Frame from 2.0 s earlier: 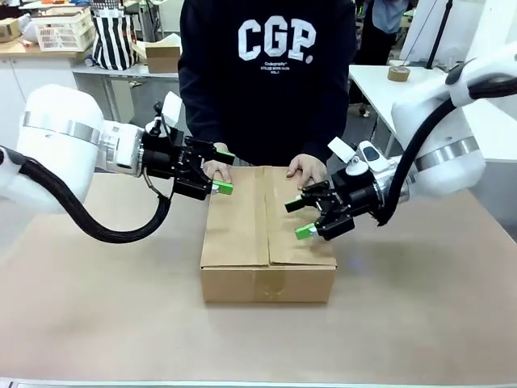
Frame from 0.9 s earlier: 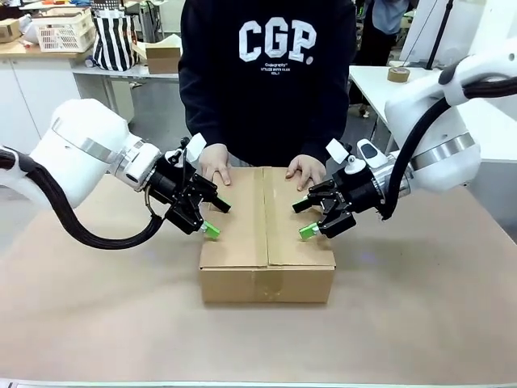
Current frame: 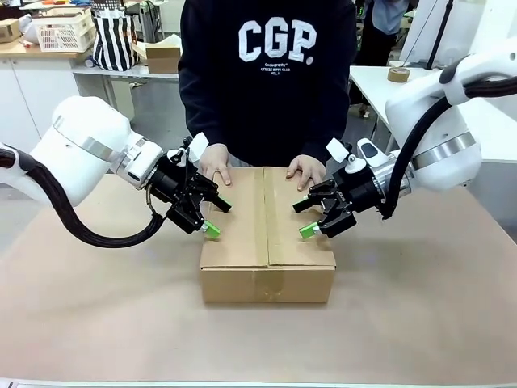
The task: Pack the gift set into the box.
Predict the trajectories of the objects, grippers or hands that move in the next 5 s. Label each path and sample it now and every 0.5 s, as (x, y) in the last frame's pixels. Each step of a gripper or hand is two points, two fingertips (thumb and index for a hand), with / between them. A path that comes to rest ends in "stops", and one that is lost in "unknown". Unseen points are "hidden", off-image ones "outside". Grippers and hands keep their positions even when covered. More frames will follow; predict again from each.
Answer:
brown packing tape roll: (398, 74) (398, 74) (398, 74) (398, 74) (398, 74) (398, 74) (398, 74) (398, 74) (404, 80) (332, 66) (318, 87)
hand on the left: (230, 166)/(228, 184) (231, 166)/(228, 184) (232, 166)/(229, 184) (232, 166)/(229, 184) (235, 164)/(228, 174) (284, 162)/(277, 171) (318, 160)/(318, 167) (307, 152)/(311, 159) (306, 152)/(301, 159) (305, 112)/(310, 123) (301, 104)/(300, 117)
hand on the right: (287, 177)/(299, 189) (287, 177)/(299, 189) (288, 177)/(300, 189) (288, 177)/(300, 189) (292, 169)/(305, 181) (325, 140)/(327, 145) (353, 78)/(360, 76) (392, 70)/(400, 68) (399, 78)/(407, 74) (336, 78)/(347, 66) (321, 84)/(327, 83)

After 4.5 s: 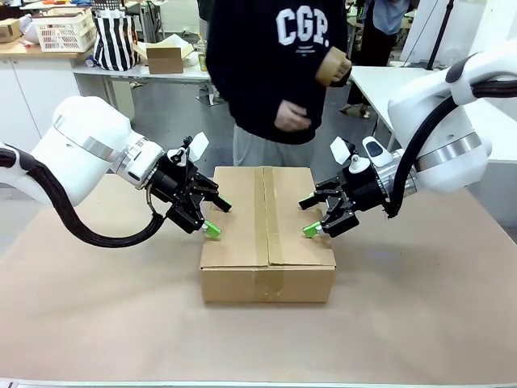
brown packing tape roll: (332, 66) (318, 87) (304, 107) (291, 119) (280, 125) (275, 125) (272, 124) (270, 126) (271, 137) (269, 146) (270, 161)
hand on the left: (305, 112)/(310, 123) (301, 104)/(300, 117) (297, 96)/(289, 111) (291, 100)/(284, 112) (283, 111)/(283, 118) (281, 112)/(280, 119) (279, 111)/(277, 117) (275, 127)/(278, 133) (276, 162)/(283, 171) (273, 230)/(277, 241) (273, 278)/(274, 291)
hand on the right: (336, 78)/(347, 66) (321, 84)/(327, 83) (306, 91)/(307, 101) (290, 97)/(294, 112) (275, 102)/(286, 118) (271, 101)/(284, 119) (271, 97)/(283, 117) (267, 103)/(281, 121) (267, 117)/(280, 134) (266, 132)/(279, 150) (266, 151)/(280, 167)

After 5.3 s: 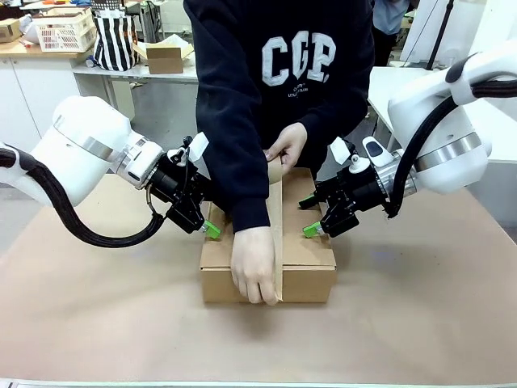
brown packing tape roll: (271, 166) (271, 167) (270, 163) (269, 158) (268, 149) (267, 143) (264, 146) (264, 154) (264, 162) (267, 167) (309, 162)
hand on the left: (272, 290)/(273, 304) (274, 289)/(265, 302) (288, 232)/(275, 257) (294, 193)/(279, 224) (289, 182)/(275, 208) (284, 178)/(273, 201) (282, 177)/(271, 198) (281, 178)/(273, 198) (280, 179)/(275, 197) (271, 171)/(275, 182) (269, 171)/(275, 183)
hand on the right: (267, 157)/(281, 172) (268, 158)/(280, 173) (268, 151)/(280, 167) (267, 143)/(280, 159) (264, 133)/(277, 148) (263, 126)/(277, 142) (260, 132)/(274, 146) (259, 142)/(273, 154) (259, 153)/(272, 163) (259, 148)/(268, 165) (300, 146)/(299, 154)

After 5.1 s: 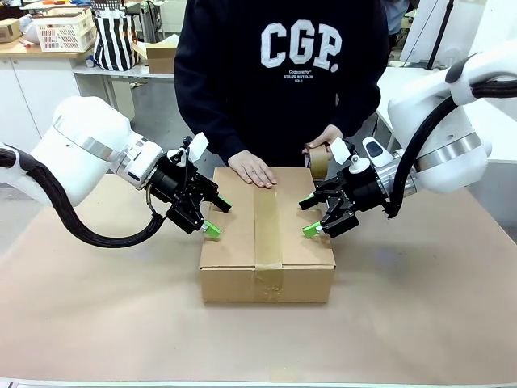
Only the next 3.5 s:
brown packing tape roll: (317, 161) (328, 164) (338, 170) (334, 174) (330, 177) (326, 181) hidden hidden
hand on the left: (268, 171)/(275, 183) (267, 169)/(275, 176) (229, 157)/(228, 170) outside outside outside outside outside
hand on the right: (308, 145)/(305, 152) (319, 150)/(317, 158) (333, 158)/(333, 168) (328, 163)/(328, 172) (323, 168)/(323, 176) (317, 172)/(318, 180) stops
robot's left gripper: (219, 235)/(231, 210) (219, 235)/(231, 210) (219, 235)/(231, 210) (219, 235)/(231, 210) (219, 235)/(231, 210) (221, 230)/(234, 206) (193, 180)/(207, 176) (97, 181)/(115, 198)
robot's right gripper: (301, 209)/(304, 233) (300, 209)/(304, 233) (301, 209)/(304, 233) (301, 209)/(304, 233) (301, 209)/(304, 233) (301, 208)/(304, 230) (333, 188)/(331, 183) (428, 159)/(432, 136)

